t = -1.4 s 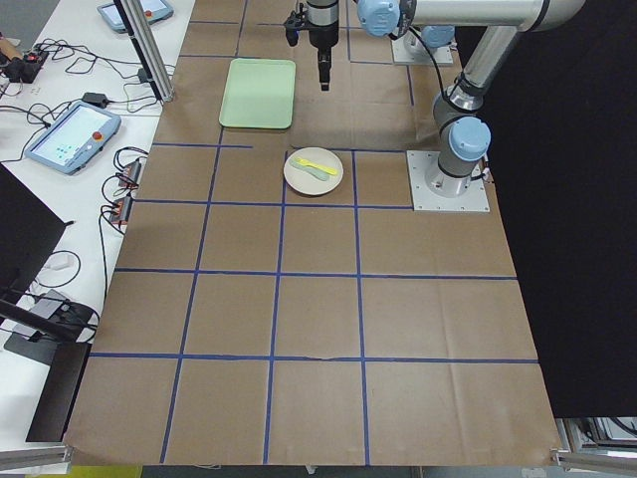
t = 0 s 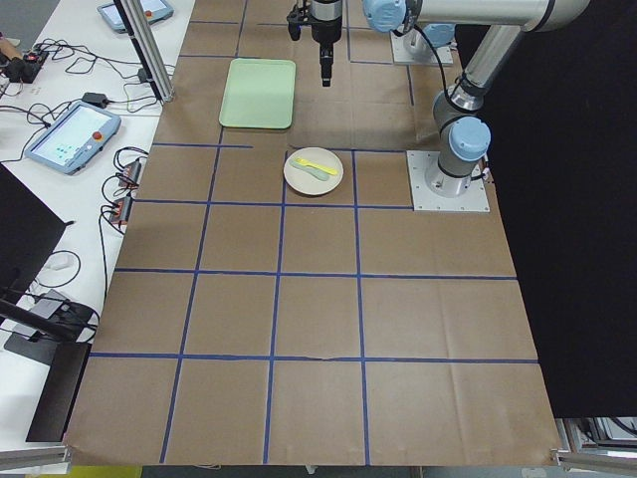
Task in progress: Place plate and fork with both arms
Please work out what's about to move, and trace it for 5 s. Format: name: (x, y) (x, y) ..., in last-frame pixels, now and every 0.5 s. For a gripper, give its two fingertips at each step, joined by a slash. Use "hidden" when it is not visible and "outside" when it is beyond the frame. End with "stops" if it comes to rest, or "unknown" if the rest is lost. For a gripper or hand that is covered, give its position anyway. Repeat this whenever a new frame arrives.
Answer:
round cream plate: (313, 171) (313, 171) (313, 171) (313, 171) (313, 171) (313, 171) (313, 171) (313, 171) (311, 169) (301, 153) (273, 117)
yellow plastic fork: (317, 166) (317, 166) (317, 166) (317, 166) (317, 166) (317, 166) (317, 166) (317, 166) (315, 164) (305, 149) (276, 113)
pale green spoon: (311, 170) (311, 170) (311, 170) (311, 170) (311, 170) (311, 170) (311, 170) (311, 170) (309, 168) (299, 153) (271, 117)
robot's left gripper: (327, 87)/(326, 66) (331, 104)/(330, 84) (330, 142)/(330, 121) (320, 184)/(321, 161) (315, 201)/(316, 178) (314, 203)/(315, 183) (314, 201)/(315, 188) (314, 197)/(314, 193) (311, 192)/(311, 191) (303, 172)/(302, 171) (277, 134)/(277, 133)

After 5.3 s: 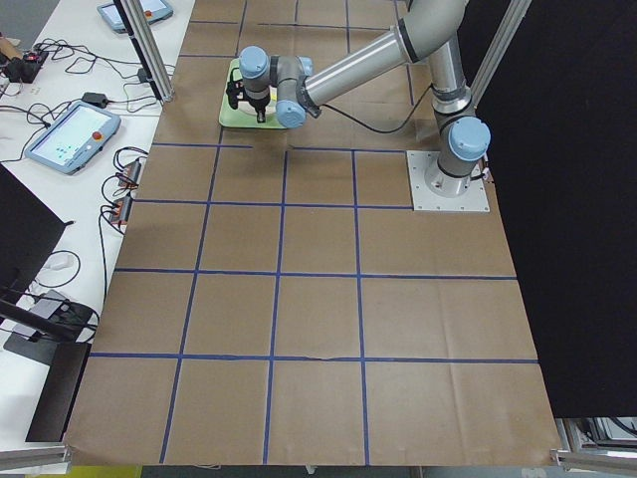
robot's left gripper: (261, 119)/(261, 118) (258, 109)/(257, 108) (257, 110)/(257, 109) (254, 111)/(254, 110) (253, 111)/(253, 105) (264, 95)/(262, 73) (303, 79)/(302, 59) (337, 73)/(337, 54) (334, 83)/(334, 64) (333, 84)/(333, 65) (332, 89)/(331, 69)
robot's right gripper: outside outside outside outside outside outside outside outside outside (259, 9)/outside (249, 35)/(254, 21)

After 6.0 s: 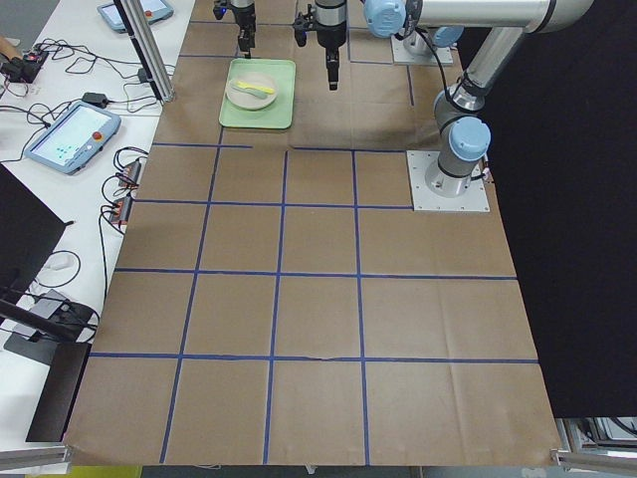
robot's right gripper: (247, 59)/(251, 49) (245, 74)/(248, 64) (245, 82)/(248, 74) (246, 84)/(248, 76) (247, 87)/(249, 79) (247, 89)/(250, 81) stops

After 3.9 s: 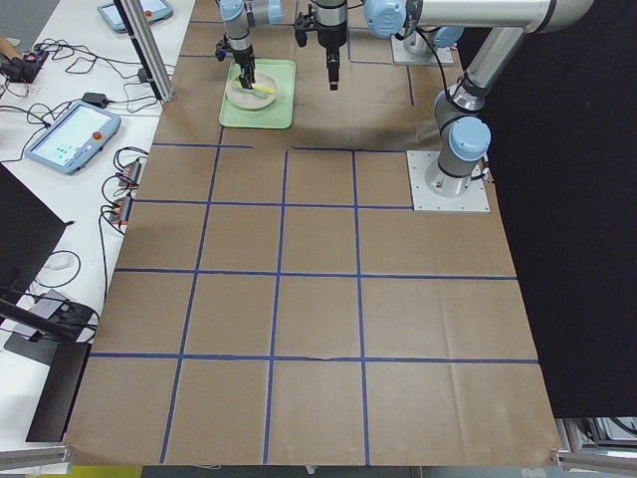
yellow plastic fork: (254, 88) (254, 87) (255, 87) (254, 85) (252, 81) (253, 66) (256, 55) (260, 50) (262, 55) (261, 67) (260, 67)
robot's right gripper: (249, 91)/(251, 84) (249, 92)/(252, 84) (249, 92)/(252, 85) (249, 89)/(250, 87) (247, 85)/(248, 83) (247, 69)/(248, 66) (250, 57)/(251, 54) (258, 49)/(258, 47) (256, 64)/(256, 62) (255, 69)/(256, 67) (253, 68)/(255, 62)

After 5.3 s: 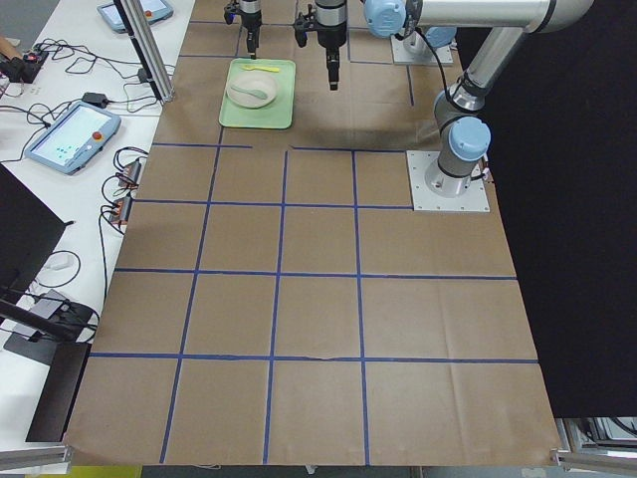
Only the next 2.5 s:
robot's right gripper: (252, 57)/(254, 47) (265, 18)/(266, 5) outside outside outside outside

